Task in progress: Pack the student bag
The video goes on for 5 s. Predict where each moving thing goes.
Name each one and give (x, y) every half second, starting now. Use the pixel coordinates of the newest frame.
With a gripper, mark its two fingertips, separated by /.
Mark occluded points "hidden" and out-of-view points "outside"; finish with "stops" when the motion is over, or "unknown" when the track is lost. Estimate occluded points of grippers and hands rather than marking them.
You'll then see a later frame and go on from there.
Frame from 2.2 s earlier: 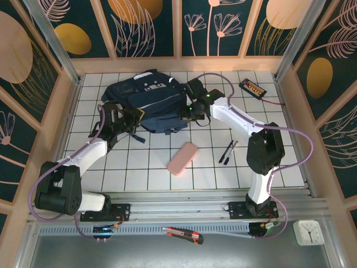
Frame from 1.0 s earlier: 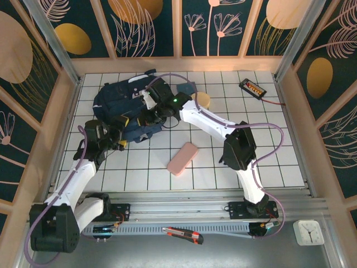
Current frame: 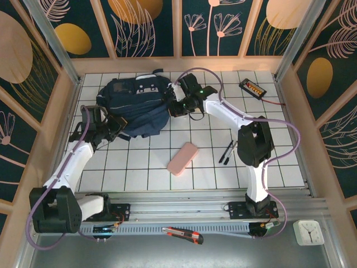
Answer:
navy blue backpack: (134, 104) (136, 102) (137, 99) (136, 99) (137, 97) (136, 96) (136, 96) (138, 96) (142, 97) stops
robot's left gripper: (123, 124)/(123, 123) (107, 111)/(110, 108) (98, 122)/(106, 106) (125, 134)/(123, 116) (129, 121)/(129, 119) (127, 117)/(127, 115) (126, 115)/(126, 113) (135, 118)/(136, 116) (140, 121)/(140, 119) stops
robot's right gripper: (172, 113)/(172, 113) (148, 127)/(149, 127) (139, 116)/(139, 116) (137, 118)/(138, 118) (139, 122)/(139, 122) (170, 114)/(170, 114) (165, 109)/(174, 110) (145, 108)/(163, 113) (150, 115)/(168, 119) (161, 118)/(174, 121) (146, 111)/(163, 115)

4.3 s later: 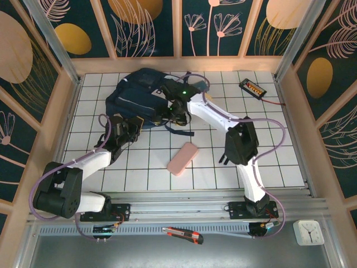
yellow tape roll: (203, 101) hidden hidden hidden hidden (204, 100) (204, 100) (207, 103) hidden (211, 107) (214, 104)
robot's left gripper: (141, 122)/(142, 120) (142, 121)/(143, 119) (143, 122)/(143, 120) (143, 121)/(143, 119) (143, 120)/(143, 118) (143, 119)/(144, 117) (143, 119)/(144, 117) (143, 119)/(143, 117) (137, 119)/(137, 117) (136, 121)/(136, 119) (127, 132)/(131, 117)
robot's right gripper: (158, 122)/(175, 124) (151, 111)/(166, 116) (150, 117)/(167, 120) (169, 121)/(184, 122) (158, 120)/(171, 121) (160, 129)/(170, 128) (159, 125)/(166, 125) (167, 128)/(168, 128) (180, 122)/(181, 122) (178, 118)/(180, 118) (195, 107)/(211, 107)

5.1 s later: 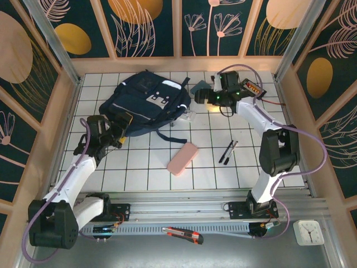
navy blue backpack: (145, 104) (144, 106) (143, 109) (144, 109) (144, 109) (144, 109) (145, 109) (147, 111) (149, 112) (148, 111) (152, 112)
robot's left gripper: (125, 134)/(130, 118) (113, 112)/(127, 99) (118, 124)/(132, 112) (119, 126)/(131, 113) (122, 128)/(133, 117) (122, 128)/(133, 117) (122, 129)/(133, 118) (123, 131)/(133, 120) (125, 131)/(133, 120) (117, 125)/(130, 113) (117, 99)/(134, 106)
robot's right gripper: (197, 97)/(214, 99) (187, 94)/(199, 97) (158, 111)/(167, 109) (163, 114)/(171, 110) (165, 119)/(172, 115) (166, 124)/(172, 119) (172, 126)/(172, 125) (173, 126)/(173, 126) (169, 130)/(170, 130) (165, 132)/(165, 132) (176, 110)/(177, 110)

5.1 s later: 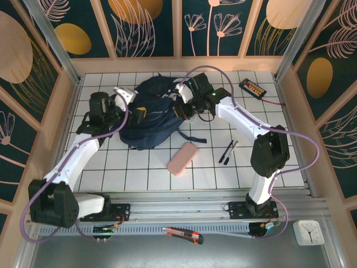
robot's left gripper: (128, 98)/(143, 108) (149, 101)/(158, 114) (152, 106)/(160, 118) (157, 112)/(161, 117) (162, 102)/(162, 102) (161, 88)/(161, 88) (168, 83)/(168, 83) (176, 80)/(176, 80) (176, 82)/(176, 82) (173, 81)/(174, 81) (172, 80)/(172, 80)
robot's right gripper: (176, 112)/(177, 112) (177, 115)/(177, 115) (177, 115)/(177, 115) (177, 115)/(177, 115) (177, 111)/(177, 111) (166, 107)/(166, 107) (184, 94)/(184, 94) (183, 116)/(183, 116) (167, 136)/(167, 135) (142, 147)/(152, 135) (189, 109)/(205, 113)

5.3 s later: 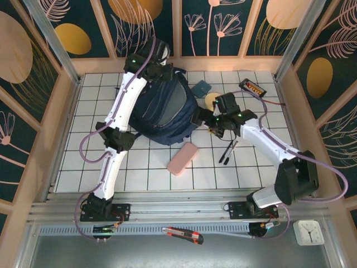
pink pencil case: (183, 159) (183, 159) (184, 159) (194, 163) (198, 164) (198, 164) (198, 164) (199, 159) (200, 143) (193, 105) (177, 94)
robot's left gripper: (167, 75)/(168, 75) (165, 73)/(165, 73) (165, 73)/(165, 73) (164, 73)/(165, 73) (164, 73)/(165, 73) (163, 72)/(163, 72) stops
robot's right gripper: (193, 122)/(208, 130) (178, 150)/(198, 151) (176, 153)/(196, 152) (191, 159)/(211, 157) (191, 147)/(211, 153) (196, 153)/(214, 162) (193, 154)/(209, 164) (196, 156)/(206, 163) (202, 133)/(213, 142) (195, 88)/(204, 98) (172, 84)/(182, 93)

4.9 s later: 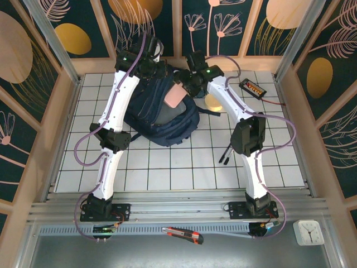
navy blue backpack: (160, 108) (159, 108) (158, 109) (156, 108) (151, 106) (143, 106) (143, 105) (143, 107) (143, 108) stops
small teal wallet: (201, 89) (201, 89) (201, 89) (201, 89) (201, 89) (199, 90) (190, 94) (187, 95) (186, 96) (184, 95) (182, 86)
yellow tape roll: (214, 102) (214, 102) (214, 102) (215, 99) (214, 99) (213, 100) (209, 109) (208, 111) (208, 111) (209, 111) (212, 112)
robot's left gripper: (162, 72)/(162, 72) (159, 71)/(160, 71) (159, 71)/(159, 71) (154, 70)/(154, 70) (148, 70)/(148, 70) (130, 65)/(130, 65) (128, 65)/(129, 64) (130, 67)/(131, 67) stops
robot's right gripper: (177, 83)/(186, 91) (165, 89)/(177, 101) (204, 65)/(217, 78) (200, 81)/(212, 89) (205, 78)/(216, 87) (198, 76)/(207, 84) (190, 78)/(203, 81) (182, 92)/(196, 91) (185, 93)/(199, 92) (187, 95)/(189, 95) (200, 97)/(200, 97)

